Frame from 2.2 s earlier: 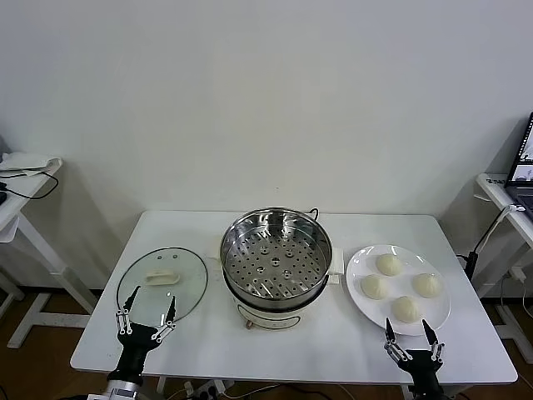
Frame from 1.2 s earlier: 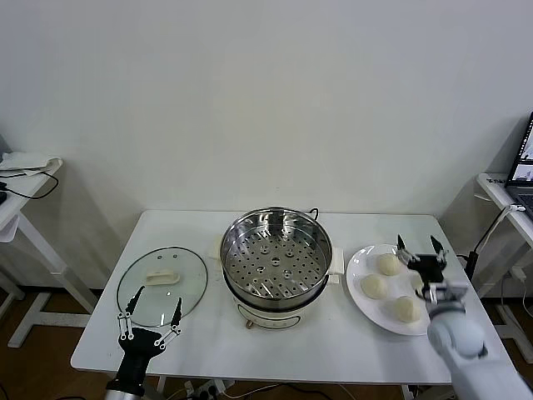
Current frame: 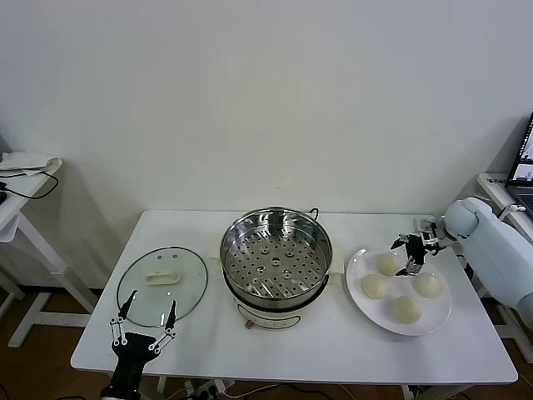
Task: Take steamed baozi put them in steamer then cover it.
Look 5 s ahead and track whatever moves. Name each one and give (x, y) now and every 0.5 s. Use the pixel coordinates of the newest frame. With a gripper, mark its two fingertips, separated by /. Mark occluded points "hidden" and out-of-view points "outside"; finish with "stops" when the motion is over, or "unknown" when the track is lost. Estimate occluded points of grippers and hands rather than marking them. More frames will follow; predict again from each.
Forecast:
white baozi: (388, 264) (388, 264) (388, 259) (357, 249) (319, 238) (281, 227) (276, 234) stops
robot's right gripper: (396, 250)/(400, 276) (390, 252)/(395, 274) (390, 242)/(396, 262) (339, 195)/(356, 214) (286, 207)/(311, 218) (269, 227)/(293, 234) (262, 230)/(291, 237) (297, 210)/(325, 227) (369, 231)/(384, 258) (378, 260)/(387, 287) (373, 270)/(380, 297)

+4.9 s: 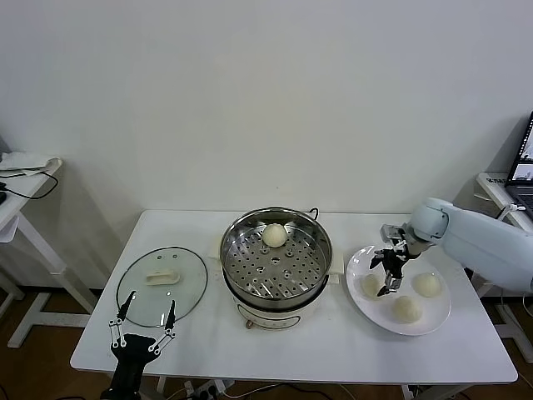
white baozi: (375, 286) (374, 286) (373, 268) (351, 248) (296, 242) (259, 242) (248, 252) (241, 258) stops
robot's right gripper: (373, 269)/(380, 296) (373, 274)/(379, 298) (375, 260)/(381, 283) (340, 214)/(350, 237) (282, 220)/(292, 243) (249, 238)/(256, 262) (240, 244)/(248, 271) (260, 230)/(271, 258) (372, 226)/(386, 255) (411, 276)/(426, 306) (408, 291)/(420, 320)

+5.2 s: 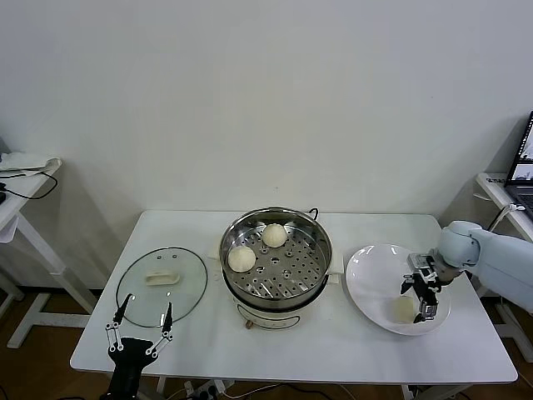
white baozi: (406, 309) (406, 304) (378, 261) (319, 233) (287, 258) (277, 281) (272, 287) stops
robot's right gripper: (405, 293)/(417, 322) (404, 295)/(413, 319) (368, 242)/(384, 264) (302, 229)/(328, 242) (273, 262)/(301, 263) (263, 284)/(292, 280) (258, 289)/(291, 283) (280, 253)/(315, 255) (373, 219)/(395, 246) (420, 252)/(431, 280) (430, 270)/(438, 297)

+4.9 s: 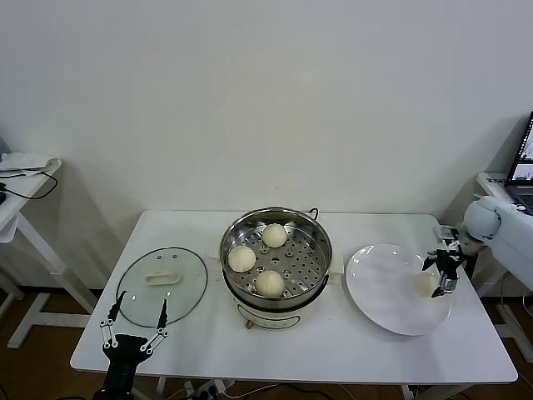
white baozi: (427, 285) (427, 285) (427, 284) (390, 243) (336, 227) (304, 242) (300, 253) (302, 259) stops
robot's left gripper: (123, 290)/(166, 298) (122, 290)/(165, 298) (122, 289)/(165, 297) (125, 286)/(168, 294) (124, 282)/(167, 290) (121, 281)/(165, 289) (119, 281)/(163, 289) (116, 281)/(161, 288) (114, 277)/(159, 285) (115, 267)/(159, 276) (122, 261)/(161, 274)
robot's right gripper: (429, 269)/(437, 296) (431, 272)/(437, 298) (431, 272)/(436, 293) (398, 231)/(407, 252) (330, 216)/(341, 238) (301, 232)/(312, 253) (302, 244)/(313, 264) (299, 244)/(313, 270) (296, 235)/(311, 261) (284, 165)/(280, 198) (365, 149)/(334, 165)

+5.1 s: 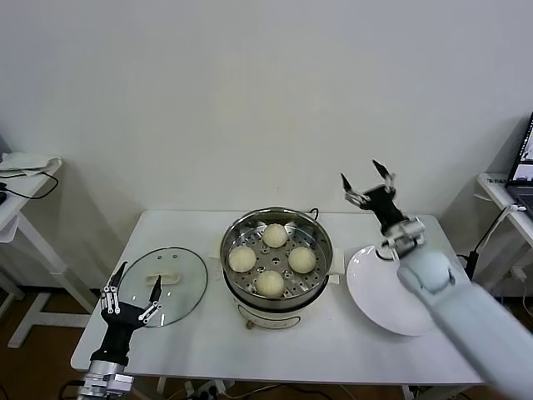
glass lid with white handle: (162, 287) (162, 287) (162, 287) (162, 287) (162, 287) (162, 286) (162, 286) (162, 286) (145, 271) (150, 237) (216, 237)
robot's left gripper: (124, 260)/(160, 274) (140, 273)/(161, 292) (151, 273)/(163, 291) (152, 263)/(162, 281) (156, 256)/(165, 274) (158, 251)/(166, 269) (161, 253)/(166, 267) (164, 260)/(165, 263) (150, 247)/(152, 250) (139, 207)/(141, 210) (210, 196)/(212, 199)
robot's right gripper: (380, 163)/(347, 175) (418, 247)/(384, 247) (424, 275)/(390, 271) (426, 280)/(392, 275) (425, 280)/(391, 275) (422, 278)/(389, 274) (420, 275)/(387, 271) (419, 274)/(386, 270) (419, 273)/(385, 269) (422, 270)/(388, 266) (427, 265)/(394, 259)

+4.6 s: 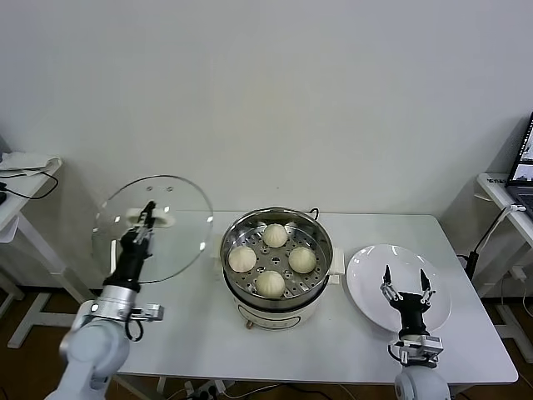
glass lid with white handle: (152, 229) (232, 239) (258, 244) (271, 247) (277, 249) stops
robot's left gripper: (149, 200)/(151, 203) (225, 199)/(227, 203) (271, 214)/(272, 217) (283, 215)/(283, 219) (285, 217)/(285, 221) (285, 220)/(285, 223) (285, 221)/(284, 224) (282, 216)/(282, 229) (275, 217)/(277, 239) (243, 213)/(254, 240) (177, 213)/(209, 233)
robot's right gripper: (423, 269)/(389, 265) (426, 264)/(393, 258) (426, 262)/(394, 255) (425, 263)/(392, 256) (424, 263)/(392, 256) (424, 264)/(392, 257) (424, 264)/(392, 257) (424, 264)/(392, 257) (425, 260)/(393, 253) (424, 258)/(391, 252) (424, 261)/(391, 257)

